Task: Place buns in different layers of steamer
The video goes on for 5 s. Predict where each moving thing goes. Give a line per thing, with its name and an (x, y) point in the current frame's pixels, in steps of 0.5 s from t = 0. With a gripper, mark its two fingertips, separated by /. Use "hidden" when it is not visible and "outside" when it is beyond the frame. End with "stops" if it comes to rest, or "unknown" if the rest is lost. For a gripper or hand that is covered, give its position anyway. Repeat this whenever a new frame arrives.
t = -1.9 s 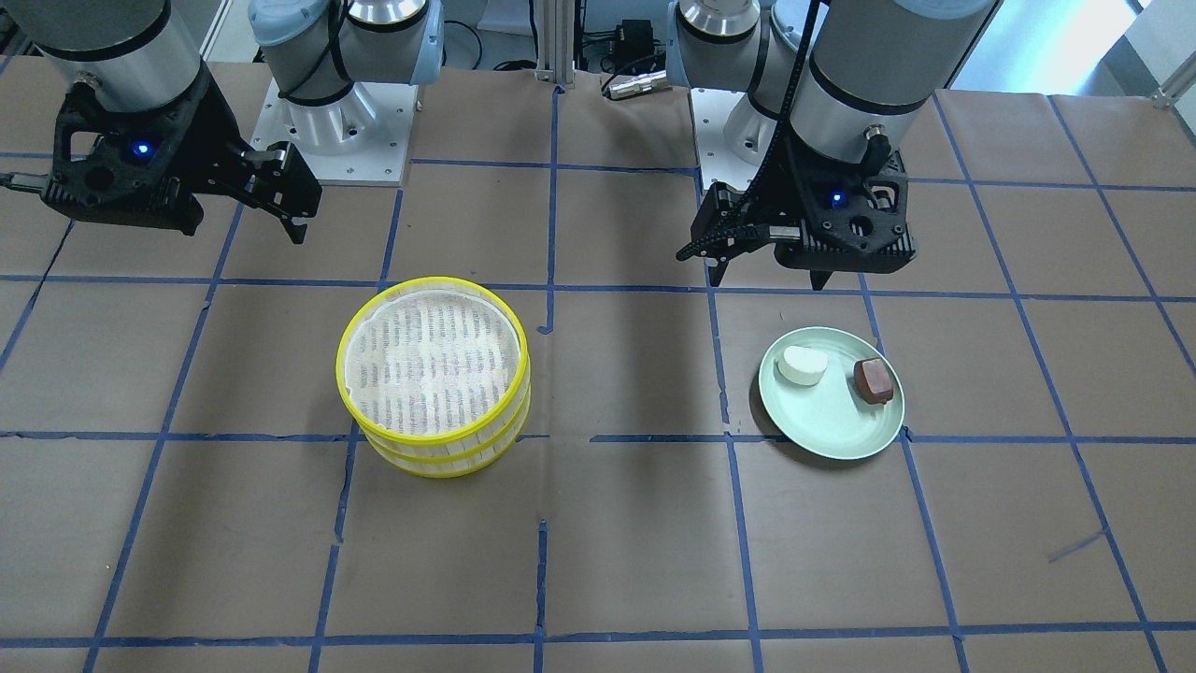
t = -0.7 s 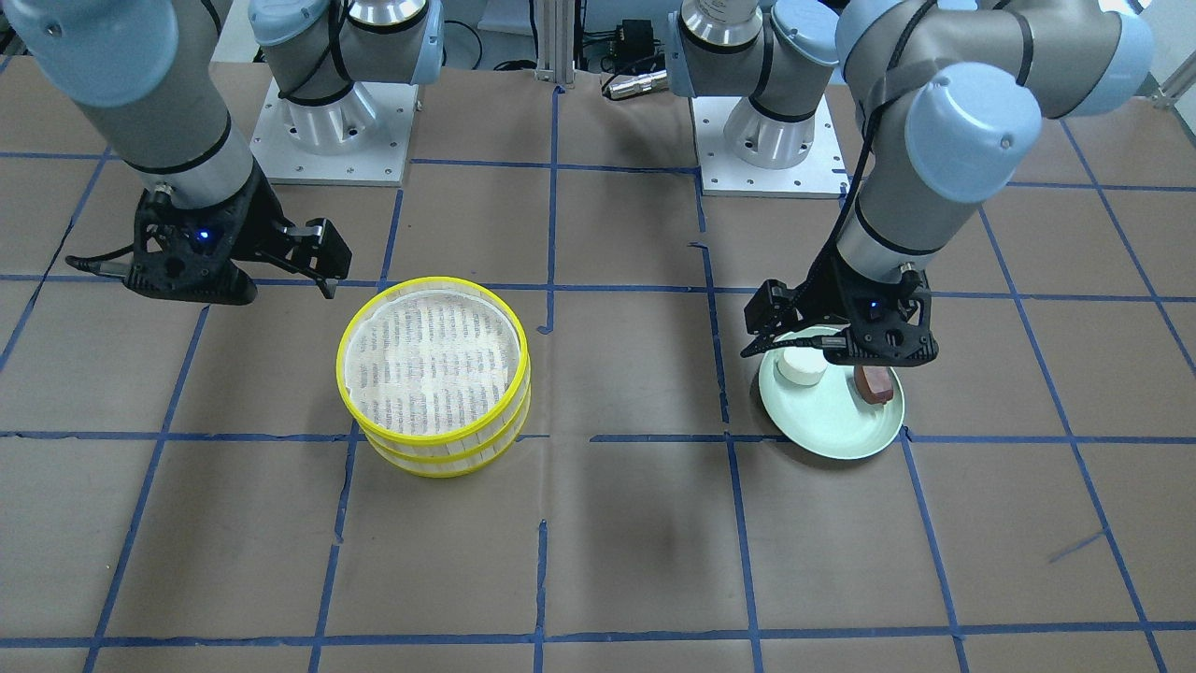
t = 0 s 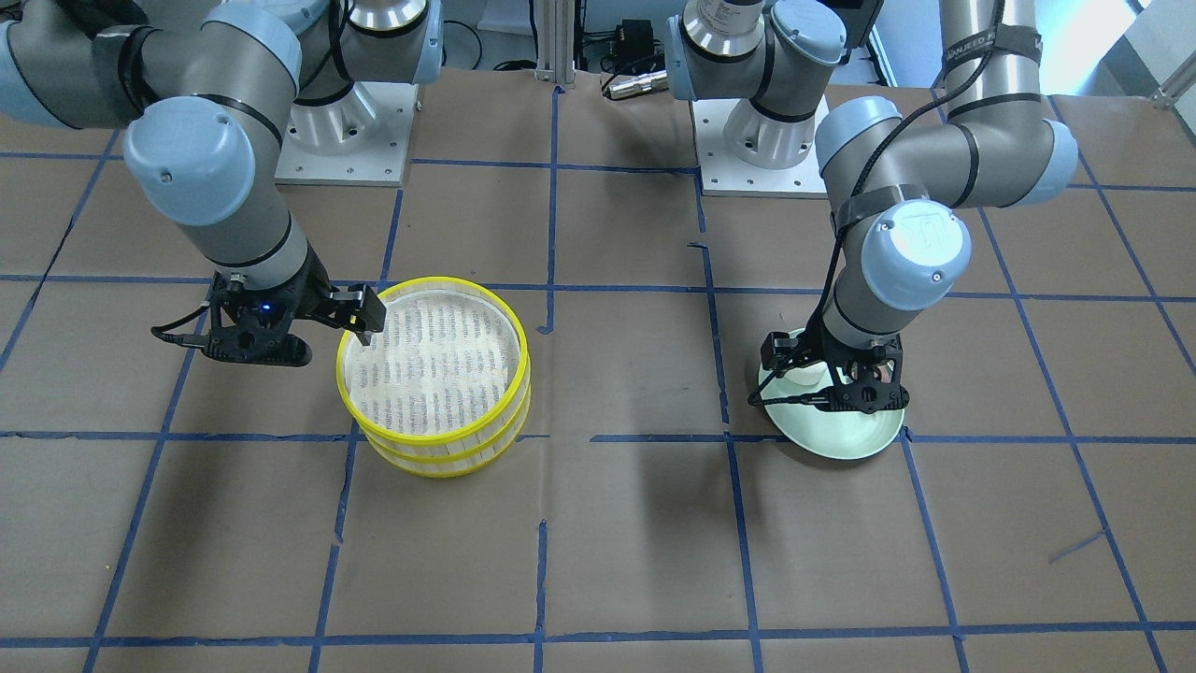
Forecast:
yellow-rimmed steamer tray: (434, 368) (434, 368) (434, 368) (431, 367) (427, 364) (400, 353) (337, 328) (286, 303) (265, 294) (265, 296) (280, 305)
white bun: (802, 365) (802, 365) hidden hidden hidden hidden (684, 372) (580, 375) hidden hidden (491, 383)
robot's left gripper: (841, 368)/(779, 370) (839, 361)/(785, 366) (837, 358)/(785, 362) (832, 358)/(785, 362) (816, 364)/(808, 365) (820, 365)/(813, 366) (741, 369)/(734, 369) (577, 366)/(571, 367) (498, 383)/(489, 384) (518, 378)/(464, 385) (558, 375)/(487, 385)
robot's right gripper: (363, 337)/(287, 332) (374, 349)/(305, 345) (370, 353)/(320, 350) (347, 354)/(338, 354) (342, 354)/(336, 354) (323, 347)/(315, 346) (245, 320)/(237, 320) (193, 298)/(185, 298) (166, 289)/(158, 289) (163, 289)/(155, 289) (175, 293)/(167, 293)

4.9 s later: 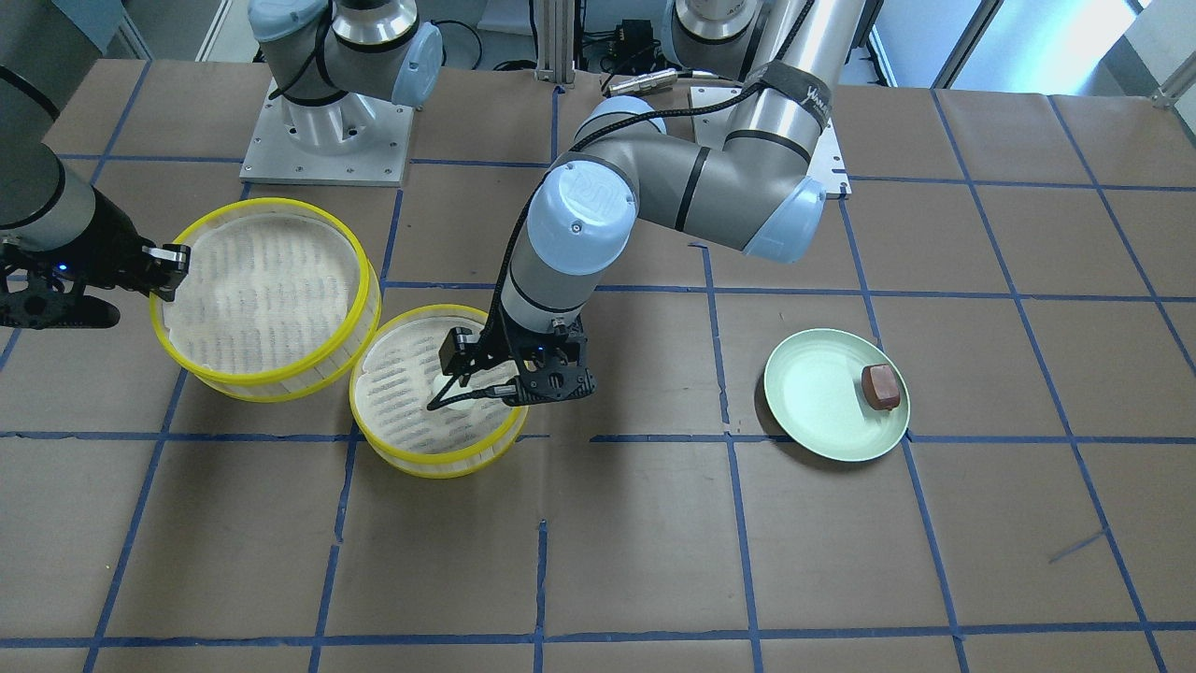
yellow-rimmed steamer tray: (267, 299) (331, 328) (395, 357) (423, 366) (434, 365) stops
brown bun: (880, 387) hidden hidden hidden (880, 387) (880, 387) (882, 389) (885, 390) (887, 392) (855, 364) (699, 356)
robot's left gripper: (541, 373)/(470, 381) (693, 396)/(624, 405) (848, 398)/(782, 399) (883, 385)/(824, 387) (893, 379)/(838, 382) (886, 382)/(836, 385) (876, 385)/(863, 386) (877, 384)/(875, 384) (886, 384)/(883, 384) (860, 352)/(858, 352) (696, 328)/(693, 328)
robot's right gripper: (169, 291)/(161, 291) (230, 320)/(222, 319) (310, 351)/(303, 351) (337, 351)/(330, 351) (351, 352)/(344, 351) (349, 353)/(342, 353) (347, 354)/(340, 353) (339, 352)/(332, 352) (344, 355)/(337, 355) (348, 356)/(337, 355) (361, 354)/(302, 350)

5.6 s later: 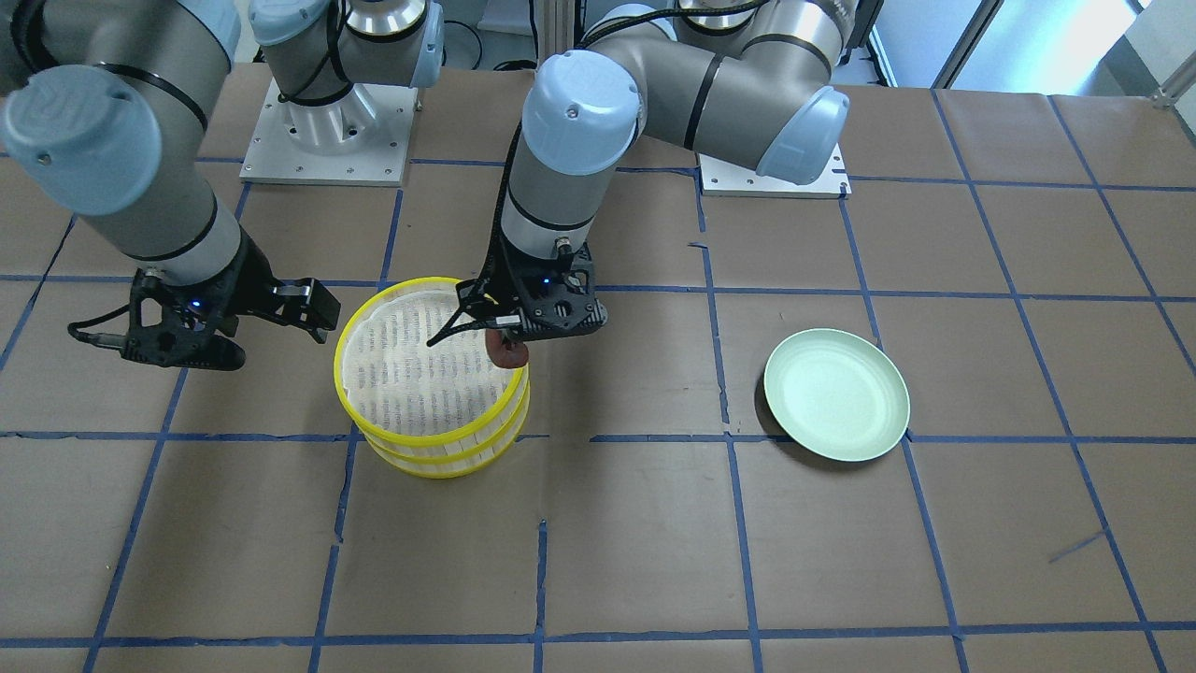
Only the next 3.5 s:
robot's left gripper: (506, 335)/(503, 335) (480, 328)/(455, 331) (517, 319)/(445, 327) (618, 311)/(543, 320) (788, 268)/(706, 264) (838, 257)/(757, 254) (837, 258)/(755, 255) (823, 263)/(740, 261)
robot's right gripper: (318, 332)/(235, 325) (277, 287)/(187, 277) (268, 267)/(174, 257) (268, 258)/(173, 248) (270, 255)/(174, 245) (269, 249)/(174, 239) stops

